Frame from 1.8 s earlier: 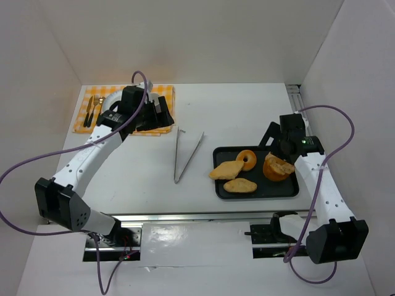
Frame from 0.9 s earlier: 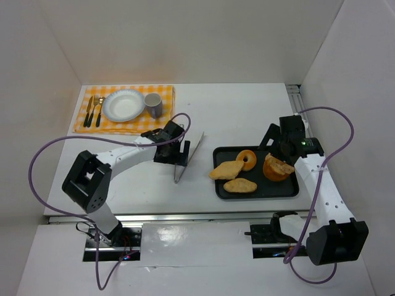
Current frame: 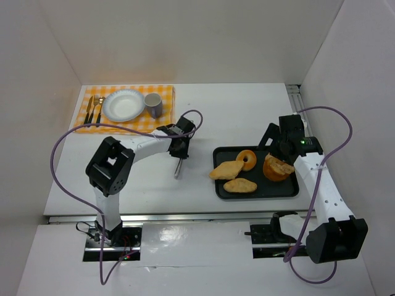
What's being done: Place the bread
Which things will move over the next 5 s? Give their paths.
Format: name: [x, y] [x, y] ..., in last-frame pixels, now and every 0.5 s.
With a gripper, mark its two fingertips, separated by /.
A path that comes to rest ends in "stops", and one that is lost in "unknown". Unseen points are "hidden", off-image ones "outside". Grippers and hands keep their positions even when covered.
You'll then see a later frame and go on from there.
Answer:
metal tongs: [184, 151] [199, 125] [207, 145] [204, 160] [204, 168] [205, 167] [164, 132] [121, 104] [112, 102] [109, 96] [159, 104]
flat bread slice: [226, 170] [226, 170] [226, 170] [226, 170] [227, 170] [229, 170] [183, 126] [133, 90] [123, 96] [122, 105] [119, 105]
robot's left gripper: [181, 157]/[183, 157] [197, 134]/[200, 136] [202, 152]/[209, 156] [195, 159]/[202, 166] [192, 169]/[199, 176] [199, 168]/[202, 171] [183, 136]/[187, 138] [119, 109]/[123, 106] [110, 112]/[113, 108] [103, 108]/[112, 101] [143, 93]/[153, 91]
robot's right gripper: [261, 148]/[281, 158] [262, 147]/[282, 157] [269, 137]/[290, 148] [269, 139]/[291, 151] [269, 140]/[290, 151] [269, 140]/[290, 151] [268, 140]/[289, 151] [265, 139]/[286, 150] stops

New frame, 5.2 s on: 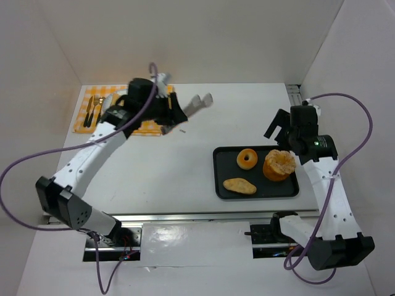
metal tongs: [188, 112] [224, 156] [226, 155] [226, 157] [200, 127] [160, 103] [118, 99] [121, 103] [118, 99] [150, 91] [179, 136]
bagel: [247, 159] [247, 159] [247, 159] [247, 159] [223, 122] [179, 93] [128, 88] [133, 99] [132, 100] hidden [132, 100]
robot's left gripper: [179, 119]/[188, 119] [215, 159]/[224, 161] [215, 157]/[225, 160] [220, 161]/[226, 163] [216, 144]/[219, 145] [121, 93]/[125, 92] [116, 104]/[119, 102] [118, 109]/[125, 105] [113, 104]/[121, 100] [143, 96]/[152, 95] [175, 142]/[183, 143]
robot's right gripper: [268, 133]/[290, 144] [275, 127]/[296, 139] [273, 128]/[294, 140] [271, 130]/[292, 142] [271, 130]/[292, 142] [271, 130]/[293, 142] [271, 130]/[292, 142] stops

